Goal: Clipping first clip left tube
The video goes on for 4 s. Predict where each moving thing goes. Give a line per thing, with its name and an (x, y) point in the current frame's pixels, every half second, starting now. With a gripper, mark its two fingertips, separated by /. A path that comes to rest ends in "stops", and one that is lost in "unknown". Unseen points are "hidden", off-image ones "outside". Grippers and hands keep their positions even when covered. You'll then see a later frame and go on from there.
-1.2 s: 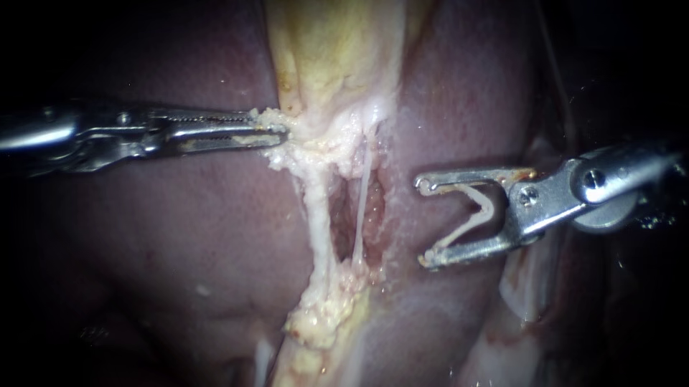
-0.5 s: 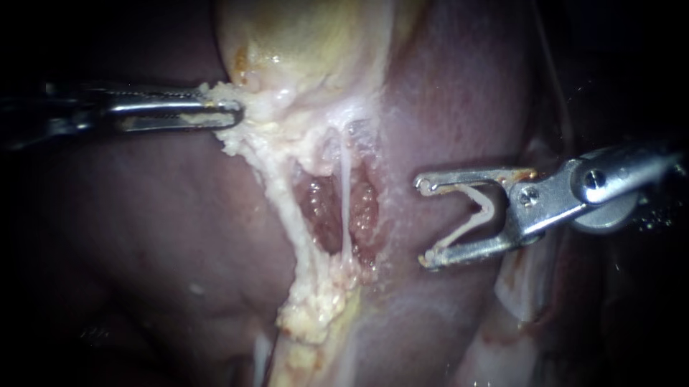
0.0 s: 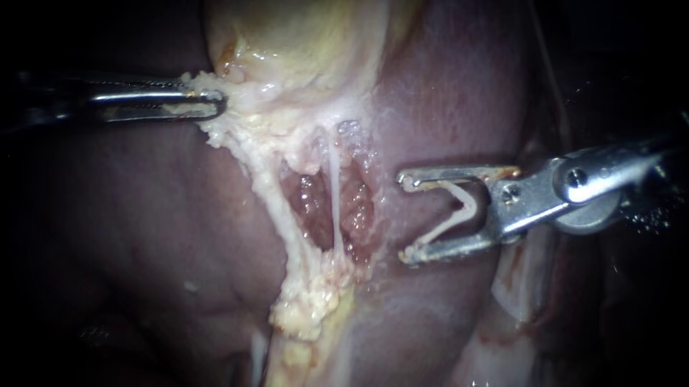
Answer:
white surgical clip: (445, 210) (384, 228) (350, 233) (318, 238) (302, 251) (290, 274) (288, 289) (281, 302) (270, 304)
thick white duct: (281, 213) (284, 216) (281, 217) (277, 217) (270, 218) (271, 221) (269, 227) (264, 233) (260, 234)
right gripper: (399, 178)/(403, 257) (346, 197)/(342, 269) (313, 204)/(309, 273) (284, 211)/(280, 278) (266, 224)/(264, 292) (251, 251)/(255, 315) (249, 268)/(253, 328) (242, 282)/(244, 339) (232, 292)/(230, 329)

